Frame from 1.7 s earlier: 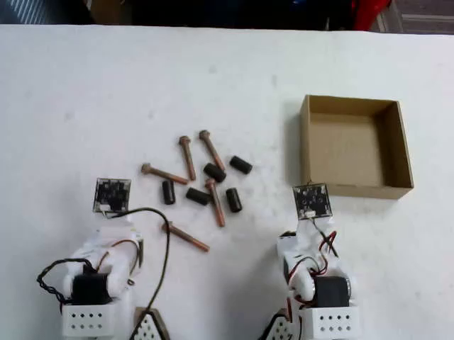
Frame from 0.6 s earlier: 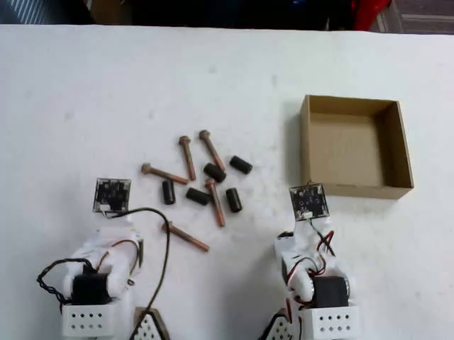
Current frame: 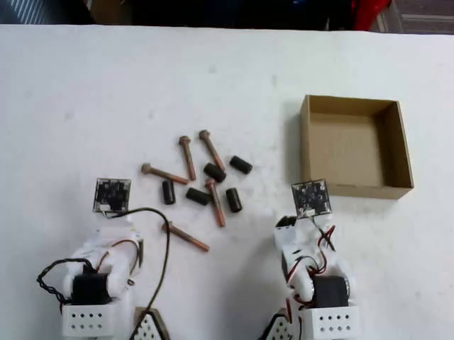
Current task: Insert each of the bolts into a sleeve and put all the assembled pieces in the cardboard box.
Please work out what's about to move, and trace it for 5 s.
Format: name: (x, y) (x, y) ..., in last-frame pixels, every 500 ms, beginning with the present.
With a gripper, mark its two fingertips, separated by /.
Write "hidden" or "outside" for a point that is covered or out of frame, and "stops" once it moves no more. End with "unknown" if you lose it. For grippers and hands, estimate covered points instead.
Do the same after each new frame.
black cylindrical sleeve: (233, 200) (233, 200) (233, 200) (233, 200) (233, 200) (233, 200) (235, 199) (237, 199) (243, 197) (249, 195) (255, 193)
right gripper: (285, 217)/(294, 217) (294, 212)/(302, 210) (302, 206)/(311, 203) (296, 197)/(306, 191) (259, 183)/(272, 176) (230, 189)/(250, 180) (224, 197)/(247, 188) (227, 200)/(248, 191) (233, 198)/(252, 189) (240, 195)/(256, 187) (246, 193)/(260, 185)

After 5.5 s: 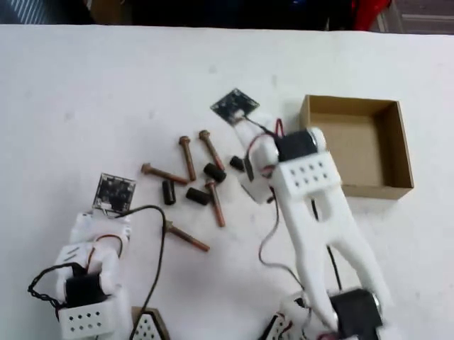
left gripper: (109, 239)/(114, 241) (109, 239)/(114, 240) (109, 239)/(114, 239) (110, 232)/(116, 232) (112, 218)/(119, 217) (111, 204)/(120, 201) (114, 189)/(127, 185) (133, 177)/(151, 169) (140, 172)/(160, 156) (140, 174)/(157, 158) (144, 176)/(159, 162)
right gripper: (259, 193)/(273, 184) (268, 206)/(282, 197) (271, 213)/(285, 205) (274, 214)/(288, 206) (274, 217)/(288, 209) (274, 218)/(288, 209) (274, 218)/(288, 210) (274, 219)/(288, 210) (274, 220)/(288, 212) stops

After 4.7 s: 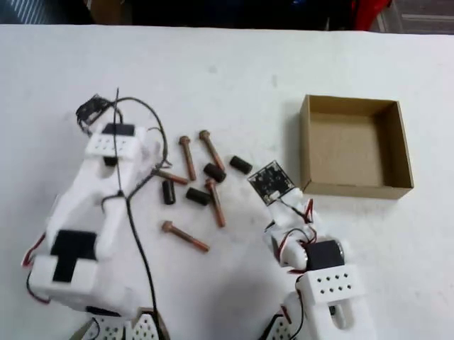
black cylindrical sleeve: hidden hidden hidden hidden hidden hidden hidden hidden hidden (253, 213) (236, 215)
copper-coloured bolt: (165, 174) (165, 174) (165, 174) (163, 174) (160, 174) (156, 172) (153, 171) (146, 159) hidden hidden hidden
black cylindrical sleeve: (168, 192) (168, 192) (168, 192) (160, 200) (157, 203) stops
left gripper: (140, 174)/(156, 159) (146, 177)/(160, 164) (149, 174)/(155, 165) (149, 170)/(156, 163) (150, 166)/(158, 162) (151, 163)/(160, 162) (151, 161)/(160, 163) (147, 150)/(155, 154) (136, 155)/(145, 160) (124, 170)/(134, 174) (112, 182)/(121, 184)
right gripper: (274, 222)/(288, 214) (274, 222)/(288, 214) (274, 222)/(288, 214) (274, 224)/(288, 215) (274, 225)/(288, 216) (274, 225)/(288, 216) (274, 225)/(288, 216) (271, 221)/(286, 212) (260, 212)/(274, 204) (247, 207)/(261, 200) (227, 213)/(240, 204)

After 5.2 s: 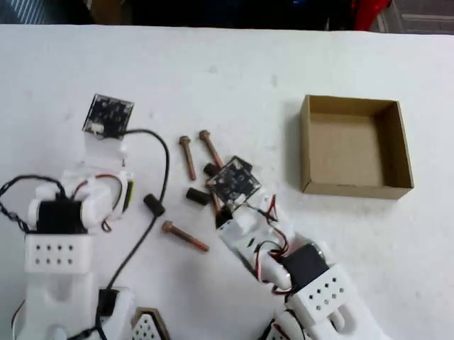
black cylindrical sleeve: (228, 216) (223, 208) (218, 199) (214, 192) (219, 186) (223, 180) (226, 177) stops
copper-coloured bolt: hidden hidden hidden hidden hidden hidden (186, 121) (194, 123) (203, 126) (209, 133) (215, 142)
left gripper: (106, 186)/(116, 188) (107, 174)/(117, 176) (108, 163)/(118, 164) (113, 150)/(124, 152) (137, 138)/(149, 139) (161, 125)/(174, 126) (179, 118)/(193, 120) (187, 121)/(203, 123) (195, 125)/(212, 126) (201, 132)/(219, 134) (207, 140)/(224, 143)
right gripper: (219, 216)/(231, 206) (213, 207)/(228, 197) (208, 198)/(225, 188) (204, 190)/(223, 180) (209, 186)/(227, 175) (213, 181)/(231, 171) (216, 178)/(233, 168) stops

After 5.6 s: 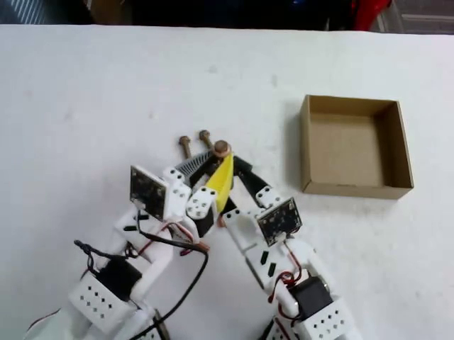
black cylindrical sleeve: (226, 177) (226, 177) (226, 177) (226, 178) (226, 182) (240, 182) (265, 181) (301, 162) (319, 143) hidden (322, 144)
copper-coloured bolt: (221, 153) (222, 159) (223, 166) (225, 174) (226, 177) (240, 180) (265, 178) (301, 161) (319, 144) hidden (322, 150)
left gripper: (214, 150)/(231, 153) (215, 154)/(235, 158) (216, 159)/(238, 164) (214, 152)/(250, 167) (188, 140)/(204, 140) (150, 132)/(154, 133) (137, 160)/(142, 160) (129, 182)/(134, 182) (117, 193)/(123, 192) stops
right gripper: (216, 178)/(233, 168) (216, 178)/(233, 168) (216, 178)/(233, 168) (216, 178)/(233, 168) (216, 180)/(234, 170) (229, 178)/(248, 169) (254, 175)/(273, 169) (291, 153)/(310, 150) (316, 137)/(332, 135) (323, 139)/(338, 138) (317, 142)/(331, 141)

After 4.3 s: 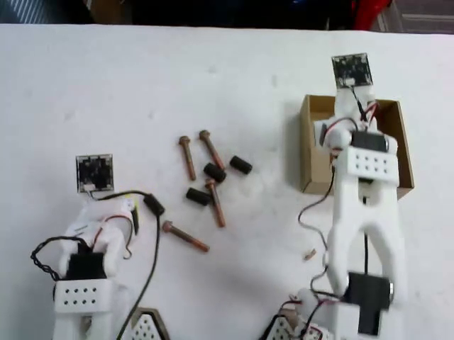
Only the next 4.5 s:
right gripper: (325, 138)/(340, 137) (320, 141)/(334, 140) (315, 144)/(331, 142) (312, 140)/(335, 137) (300, 133)/(321, 127) (257, 148)/(275, 136) (250, 158)/(266, 143) (243, 167)/(257, 150) (237, 174)/(248, 156) (236, 172)/(246, 158)

